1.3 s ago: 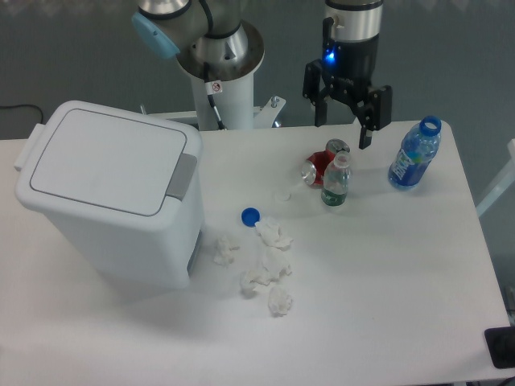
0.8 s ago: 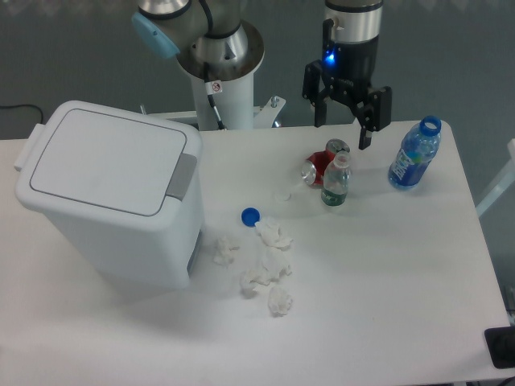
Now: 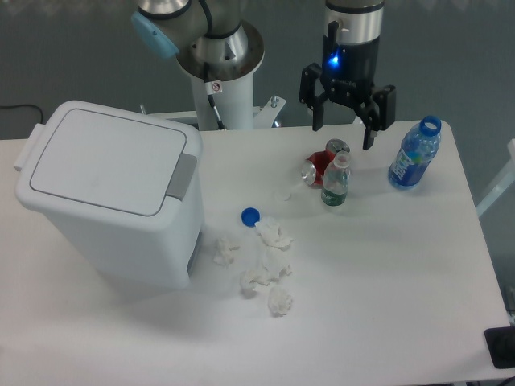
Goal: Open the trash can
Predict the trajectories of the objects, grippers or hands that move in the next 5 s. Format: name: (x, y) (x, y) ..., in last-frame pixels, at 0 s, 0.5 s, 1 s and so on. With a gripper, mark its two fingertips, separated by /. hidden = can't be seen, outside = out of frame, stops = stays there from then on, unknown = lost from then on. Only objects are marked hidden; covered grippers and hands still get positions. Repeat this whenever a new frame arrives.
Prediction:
gripper: (364, 147)/(318, 129) (365, 150)/(315, 135) (350, 152)/(296, 141) (340, 153)/(283, 145) (341, 149)/(281, 145) (321, 162)/(261, 156) (292, 185)/(233, 176) (276, 191)/(217, 180) (263, 195)/(205, 182) (254, 197)/(197, 183) (249, 197)/(192, 183)

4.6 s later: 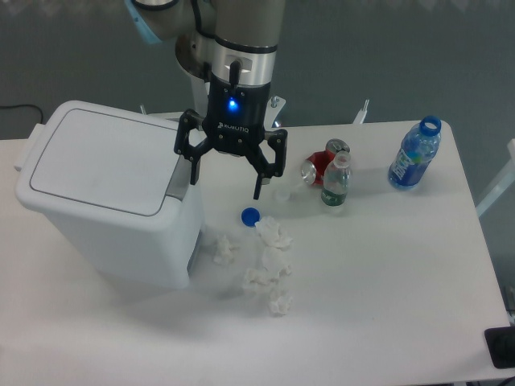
white trash can lid: (109, 162) (109, 162) (109, 162) (109, 162) (109, 162) (109, 162) (109, 162) (81, 143) (46, 119) (37, 114) (37, 113)
gripper: (254, 197)/(196, 183) (248, 197)/(191, 183) (245, 196)/(188, 181) (245, 197)/(188, 182) (244, 197)/(188, 182) (243, 197)/(187, 182) (243, 198)/(187, 183) (244, 199)/(188, 184) (246, 199)/(191, 184) (270, 192)/(211, 179) (309, 188)/(252, 173)

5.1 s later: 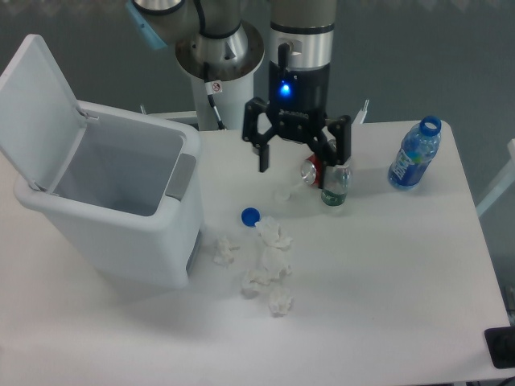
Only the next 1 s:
gripper: (320, 186)/(265, 171) (343, 183)/(293, 167) (343, 186)/(294, 170)

